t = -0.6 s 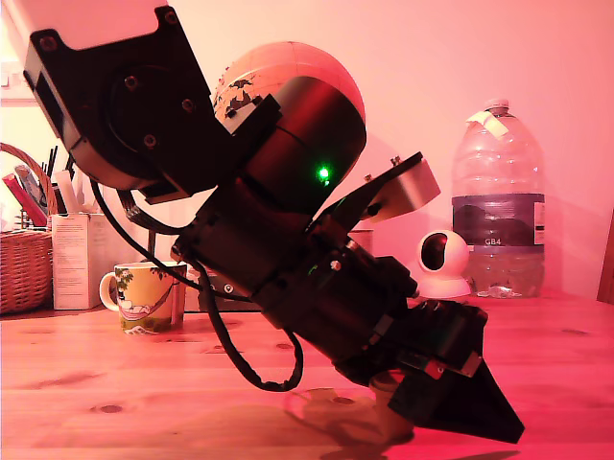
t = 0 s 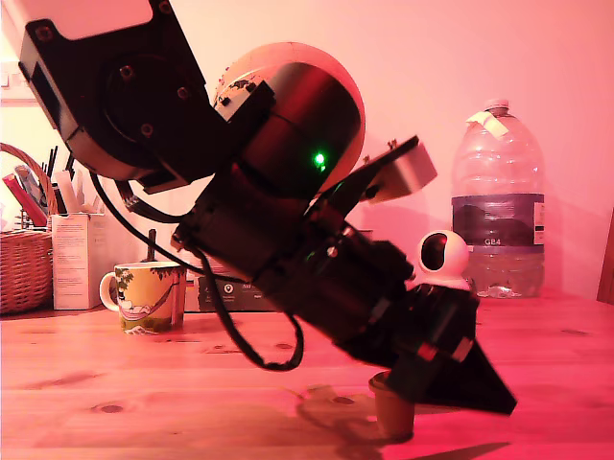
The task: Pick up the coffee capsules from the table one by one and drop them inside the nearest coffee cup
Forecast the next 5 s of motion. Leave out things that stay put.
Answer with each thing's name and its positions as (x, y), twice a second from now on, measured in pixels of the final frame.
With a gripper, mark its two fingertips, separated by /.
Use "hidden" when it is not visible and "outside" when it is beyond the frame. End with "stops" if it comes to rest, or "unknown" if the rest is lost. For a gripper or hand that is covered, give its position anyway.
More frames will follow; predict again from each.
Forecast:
brown coffee capsule: (394, 406) (391, 407) (388, 408) (385, 411) (380, 418) (379, 421) (400, 416) (392, 409) stops
gripper: (469, 384)/(515, 406) (483, 384)/(529, 409) (470, 411)/(515, 441) (451, 392)/(493, 421) (400, 384)/(435, 409) (373, 387)/(404, 409) (373, 400)/(400, 424) (365, 401)/(393, 429) (377, 391)/(406, 417) (382, 384)/(411, 405) (381, 396)/(410, 416)

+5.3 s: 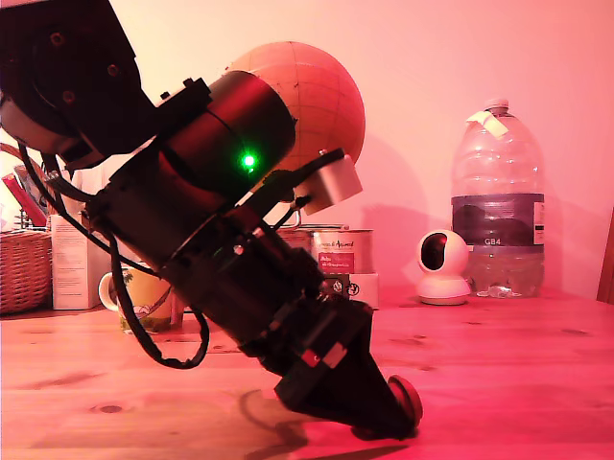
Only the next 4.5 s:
brown coffee capsule: (392, 409) (393, 409) (395, 404) (396, 376) (349, 301) (289, 214) (205, 161) (101, 139) (41, 143) (54, 166)
gripper: (379, 411)/(406, 431) (382, 420)/(397, 431) (383, 420)/(396, 430) (381, 411)/(393, 420) (380, 290)/(393, 292) (302, 210)/(314, 207) (201, 146)/(215, 141) (73, 146)/(91, 142) (14, 142)/(34, 139) (48, 169)/(67, 166)

